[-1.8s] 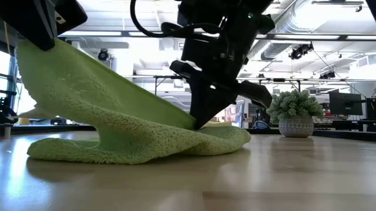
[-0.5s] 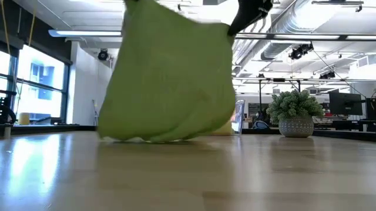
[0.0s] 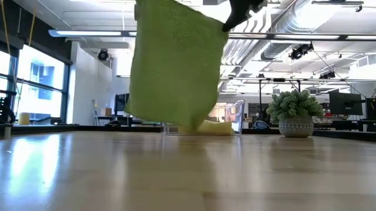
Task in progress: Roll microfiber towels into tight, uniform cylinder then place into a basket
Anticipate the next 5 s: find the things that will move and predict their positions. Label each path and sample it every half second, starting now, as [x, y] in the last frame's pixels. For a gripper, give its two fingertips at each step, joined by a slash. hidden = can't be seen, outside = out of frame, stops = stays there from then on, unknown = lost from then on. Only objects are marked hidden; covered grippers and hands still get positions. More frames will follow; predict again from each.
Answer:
green microfiber towel: [176, 66] [188, 75] [181, 51] [185, 70] [177, 77] [178, 95] [178, 113] [171, 119] [162, 123] stops
left black gripper: outside outside outside outside outside outside [98, 67]/[103, 60] [77, 62]/[84, 56] [51, 56]/[60, 50] [45, 53]/[55, 47] [39, 50]/[50, 44]
right black gripper: [226, 32]/[223, 29] [220, 7]/[217, 4] [217, 8]/[216, 5] outside [232, 27]/[230, 24] [259, 60]/[256, 56] [285, 92]/[282, 88] [321, 100]/[306, 98] [360, 101]/[330, 102] [367, 128]/[350, 127] [375, 156]/[370, 152]

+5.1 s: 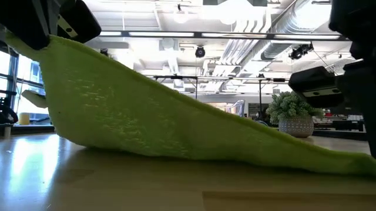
green microfiber towel: [160, 123] [189, 122] [180, 127] [182, 135] [183, 135] [183, 137] [183, 139] [185, 140] [184, 142] [179, 145] [177, 146]
left black gripper: [38, 50]/[49, 43] [70, 62]/[79, 56] [110, 95]/[116, 92] [126, 105]/[131, 103] [135, 106]/[140, 105] [134, 108]/[140, 107] [133, 110]/[140, 109] [122, 125]/[129, 124] [111, 137]/[118, 136] [148, 117]/[152, 113] [143, 132]/[149, 128]
right black gripper: [375, 161]/[374, 157] [322, 65]/[316, 60] [268, 107]/[264, 103] [247, 112]/[243, 110] [244, 114]/[240, 112] [249, 117]/[245, 114] [254, 119]/[250, 116] [259, 129]/[255, 126] [265, 141]/[260, 137] [251, 138]/[246, 134] [236, 134]/[232, 131]

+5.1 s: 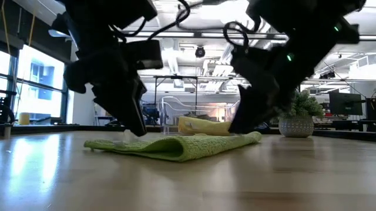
green microfiber towel: [177, 146] [227, 147] [236, 147] [238, 147] [239, 147] [239, 147] [239, 147] [239, 147] [235, 146] [229, 142] [223, 139]
left black gripper: [139, 137]/[146, 133] [157, 146]/[162, 142] [161, 137]/[169, 131] [167, 133]/[189, 116] [197, 161]/[217, 137] [206, 168]/[218, 149] [207, 168]/[215, 152] [181, 165]/[195, 148] [167, 159]/[182, 144] [170, 152]/[182, 141] [173, 145]/[181, 138]
right black gripper: [234, 134]/[229, 131] [242, 142]/[237, 139] [277, 119]/[265, 117] [324, 135]/[293, 126] [347, 158]/[308, 139] [339, 148]/[300, 130] [336, 153]/[297, 134] [333, 161]/[296, 144] [319, 155]/[289, 141] [300, 145]/[281, 134] [282, 134]/[272, 127]

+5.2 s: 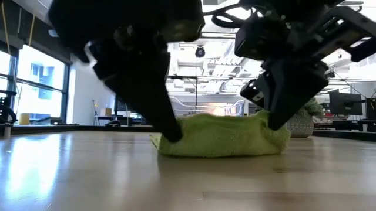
left black gripper: [175, 142]/[181, 137] [182, 148]/[187, 142] [178, 137]/[183, 131] [175, 141]/[181, 135] [172, 145]/[178, 140] [169, 149]/[177, 143] [169, 151]/[179, 142] [172, 126]/[179, 117] [175, 101]/[180, 92] [178, 102]/[183, 95] [181, 104]/[185, 98]
right black gripper: [274, 130]/[269, 124] [264, 122]/[260, 115] [258, 136]/[254, 129] [255, 135]/[248, 127] [251, 134]/[242, 126] [252, 135]/[241, 126] [268, 139]/[256, 132] [271, 145]/[260, 136] [275, 150]/[264, 141] [271, 149]/[260, 140] [268, 147]/[257, 140]

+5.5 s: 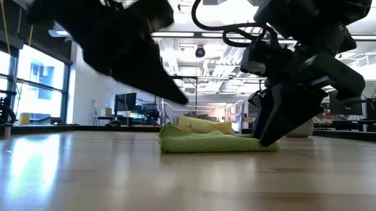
green microfiber towel: [214, 142] [215, 142] [215, 142] [215, 143] [213, 143] [212, 144] [224, 142] [217, 139] [218, 139] [220, 139] [221, 139]
left black gripper: [184, 105]/[188, 101] [185, 121]/[188, 117] [185, 138]/[188, 133] [185, 150]/[188, 146] [182, 150]/[186, 145] [178, 149]/[184, 144] [171, 122]/[178, 117] [173, 126]/[180, 118] [177, 149]/[180, 139] [180, 148]/[185, 140] [184, 146]/[189, 141]
right black gripper: [264, 146]/[254, 139] [268, 135]/[256, 131] [271, 124]/[258, 122] [273, 118]/[259, 118] [267, 132]/[257, 128] [260, 147]/[255, 138] [275, 148]/[275, 140] [258, 145]/[277, 142] [259, 145]/[274, 141] [267, 146]/[270, 137] [275, 147]/[265, 134]

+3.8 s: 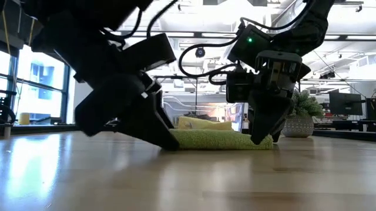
left black gripper: [176, 150]/[179, 138] [179, 148]/[183, 139] [182, 146]/[187, 141] [180, 141]/[186, 137] [171, 130]/[177, 127] [161, 119]/[169, 116] [176, 127]/[183, 118] [191, 128]/[196, 117] [190, 144]/[195, 130] [190, 146]/[194, 132] [190, 145]/[194, 136]
right black gripper: [256, 144]/[276, 142] [264, 145]/[271, 139] [272, 146]/[267, 135] [274, 147]/[266, 134] [267, 146]/[271, 137] [261, 145]/[276, 140] [256, 142]/[276, 142] [253, 140]/[276, 143] [253, 140]/[276, 143] [252, 141]/[276, 143] [275, 123]/[275, 122]

